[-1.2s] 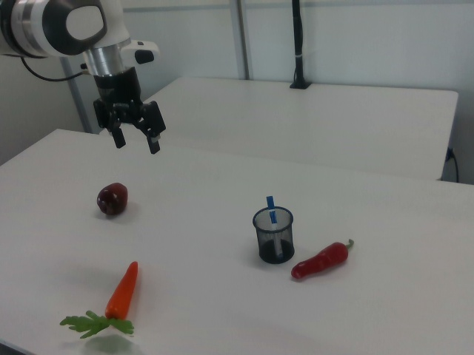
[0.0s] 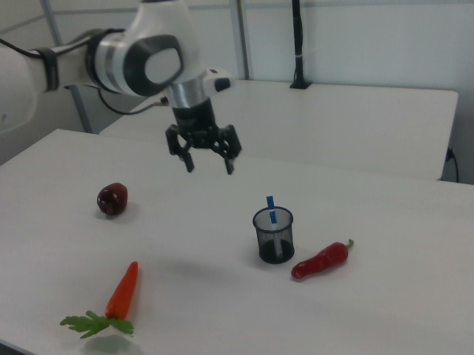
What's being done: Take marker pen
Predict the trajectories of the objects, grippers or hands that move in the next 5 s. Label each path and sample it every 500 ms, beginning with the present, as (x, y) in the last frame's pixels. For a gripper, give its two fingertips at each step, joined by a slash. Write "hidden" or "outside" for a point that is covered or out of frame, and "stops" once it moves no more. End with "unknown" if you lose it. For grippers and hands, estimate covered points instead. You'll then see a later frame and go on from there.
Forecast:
blue and white marker pen: (275, 227) (275, 227) (275, 227) (275, 228) (278, 221) (278, 203) (266, 177) (231, 184) (197, 191) (172, 202) (166, 221)
gripper: (231, 172)/(194, 171) (275, 193)/(242, 193) (285, 198)/(264, 198) (280, 200)/(270, 200) (279, 197)/(273, 198) (285, 178)/(278, 179) (275, 135)/(268, 136) (256, 130)/(250, 129) (206, 146)/(200, 145) (180, 183)/(175, 182) (171, 204)/(166, 203)

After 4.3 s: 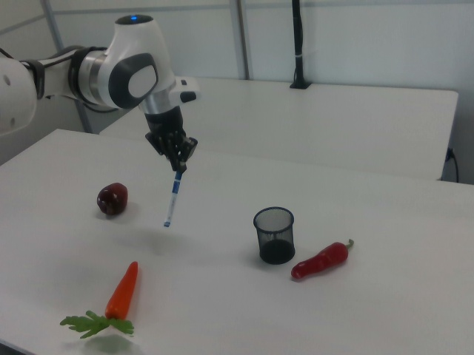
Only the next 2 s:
blue and white marker pen: (174, 196) (168, 215) (163, 233) (160, 242) (160, 242)
gripper: (185, 171)/(180, 170) (173, 201)/(168, 199) (171, 209)/(165, 207) (184, 207)/(157, 201) (170, 172)/(140, 170)

